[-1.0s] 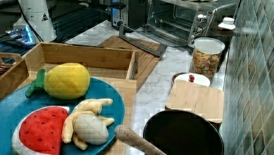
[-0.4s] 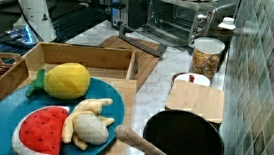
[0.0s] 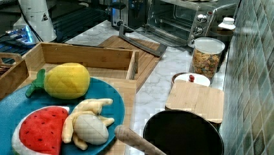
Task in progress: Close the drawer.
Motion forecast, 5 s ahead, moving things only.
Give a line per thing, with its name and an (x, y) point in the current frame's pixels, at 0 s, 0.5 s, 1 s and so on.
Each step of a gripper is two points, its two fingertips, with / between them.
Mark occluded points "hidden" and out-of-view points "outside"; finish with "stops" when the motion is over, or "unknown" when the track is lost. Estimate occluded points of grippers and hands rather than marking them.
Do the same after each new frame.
black robot gripper: outside outside outside (114, 31)/(116, 30) (106, 39)/(108, 37) (98, 46)/(100, 45) (98, 48)/(100, 47) (100, 48)/(102, 47) (100, 48)/(102, 47) (97, 49)/(99, 47) (94, 49)/(96, 48)

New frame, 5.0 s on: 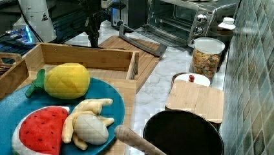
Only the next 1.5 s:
wooden drawer with black handle: (83, 64) (77, 73) (71, 82) (66, 91)
black robot gripper: (94, 49)/(96, 48) (88, 55)/(90, 54) (81, 62)/(84, 61) (75, 69)/(78, 67)

